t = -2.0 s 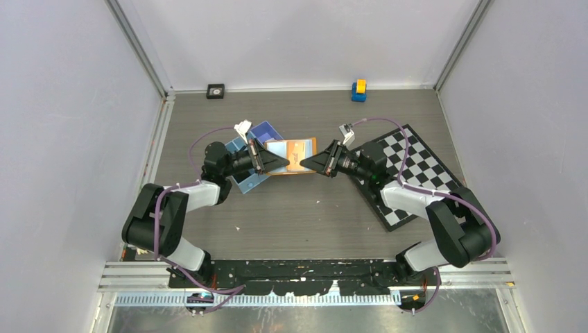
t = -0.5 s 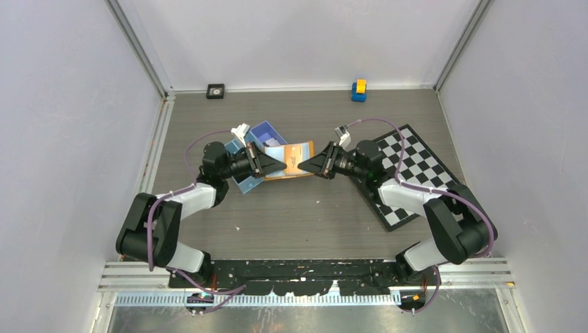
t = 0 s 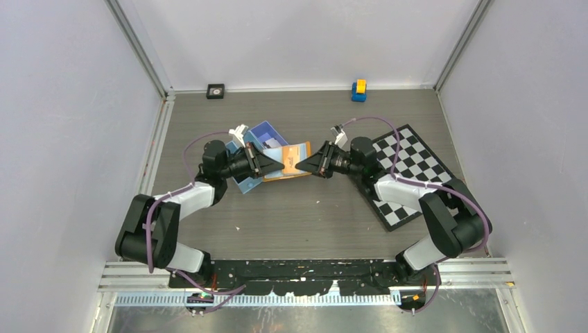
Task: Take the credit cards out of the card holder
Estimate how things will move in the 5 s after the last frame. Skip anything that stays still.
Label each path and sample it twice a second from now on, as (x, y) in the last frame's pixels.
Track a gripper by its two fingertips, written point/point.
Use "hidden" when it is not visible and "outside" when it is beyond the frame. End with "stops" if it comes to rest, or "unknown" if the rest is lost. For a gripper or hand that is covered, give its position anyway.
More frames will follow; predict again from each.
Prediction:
orange card holder with clear sleeves: (288, 161) (290, 159) (294, 158) (299, 157) (304, 157) (314, 156) (322, 155) (322, 155) (322, 155) (317, 150) (305, 144)
orange credit card: (291, 160) (291, 158) (288, 156) (284, 155) (280, 155) (264, 153) (248, 152) (249, 154) (254, 157) stops
robot's left gripper: (282, 165)/(283, 165) (284, 163)/(284, 163) (283, 163)/(283, 162) (282, 162)/(282, 162) (274, 160)/(275, 160) (261, 157)/(261, 157) (244, 156)/(244, 156) (246, 161)/(246, 160) (249, 157)/(249, 156) (248, 151)/(253, 142) (268, 149)/(277, 145)
robot's right gripper: (298, 166)/(298, 166) (299, 164)/(300, 165) (301, 162)/(303, 164) (305, 162)/(305, 163) (313, 159)/(314, 160) (326, 160)/(328, 161) (329, 160)/(331, 161) (329, 160)/(331, 161) (329, 160)/(331, 161) (327, 161)/(328, 162) (314, 143)/(315, 144)

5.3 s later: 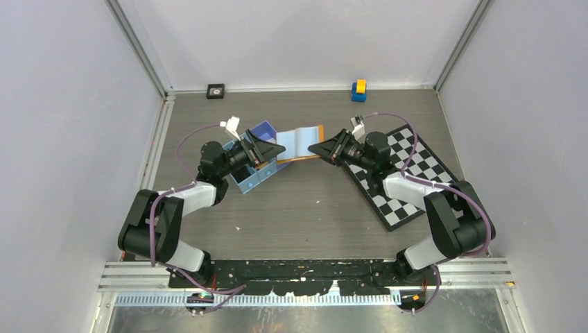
orange card holder with clear sleeves: (300, 143) (299, 142) (300, 141) (291, 150) (287, 154) (286, 155) (286, 156) (285, 156) (283, 155) (283, 156) (288, 157)
robot's right gripper: (309, 148)/(310, 149) (311, 147)/(312, 148) (310, 147)/(311, 148) (300, 158)/(301, 158) (296, 162)/(298, 163) (294, 160)/(296, 160) (300, 159)/(305, 160) (304, 161)/(307, 161) (306, 162)/(308, 162) (304, 163)/(305, 164) (300, 168)/(303, 168)

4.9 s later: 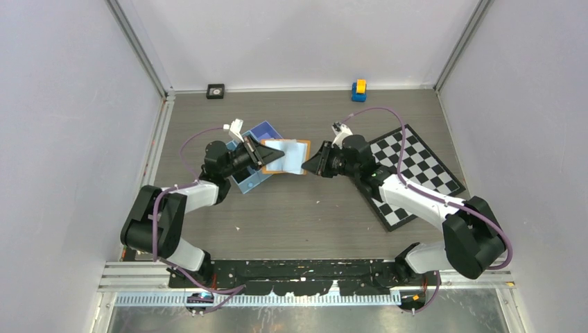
robot's left gripper: (283, 153)/(284, 153) (290, 157)/(291, 156) (291, 161)/(296, 158) (289, 157)/(290, 157) (285, 157)/(286, 156) (286, 157)/(287, 156) (289, 162)/(295, 158) (289, 162)/(294, 159) (291, 160)/(293, 158) stops

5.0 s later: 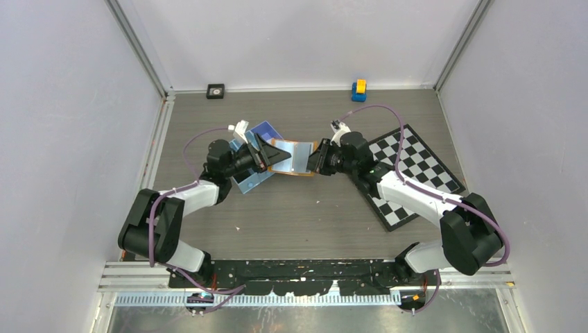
orange card holder with clear sleeves: (293, 157) (291, 164) (289, 169) (293, 162) (293, 159) (287, 160) (280, 156) stops
robot's left gripper: (282, 160)/(290, 154) (288, 163)/(305, 163) (275, 169)/(296, 167) (262, 163)/(274, 159) (266, 161)/(280, 156) (281, 163)/(287, 160) (276, 157)/(277, 156) stops
robot's right gripper: (301, 164)/(303, 165) (299, 169)/(301, 169) (299, 176)/(301, 176) (302, 168)/(304, 168) (302, 165)/(304, 165) (295, 166)/(296, 166) (303, 164)/(307, 165) (299, 165)/(304, 166) (301, 162)/(308, 164) stops

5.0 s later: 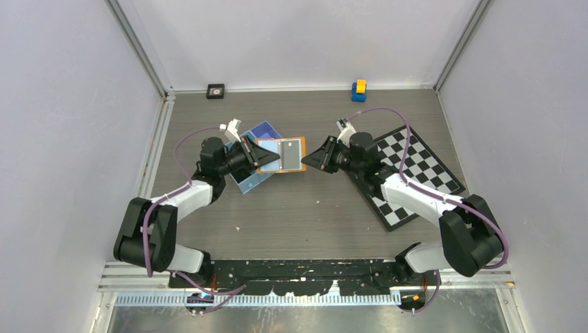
orange card holder with clear sleeves: (280, 155) (281, 155) (280, 158) (281, 159) (286, 163) stops
robot's left gripper: (278, 156)/(279, 155) (279, 157)/(279, 156) (280, 160)/(281, 159) (282, 160)/(283, 160) (283, 162)/(284, 161) (287, 165)/(288, 164) stops

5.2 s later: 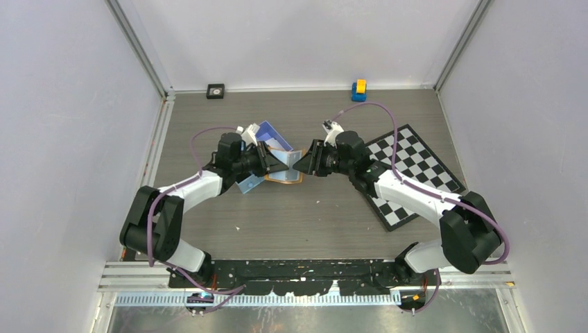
orange card holder with clear sleeves: (284, 166) (282, 166) (284, 164) (288, 160) (288, 160) (289, 159) (289, 159) (290, 159) (292, 163) (296, 166) (300, 169)
robot's left gripper: (286, 167)/(287, 167) (286, 169)/(288, 168) (286, 166)/(291, 163) (287, 160)/(291, 158) (288, 159)/(289, 158) (287, 159)/(288, 159) (287, 159)/(288, 158) (287, 158)/(288, 158) (291, 163)/(292, 162) (293, 167)/(297, 166) (293, 171)/(305, 170)

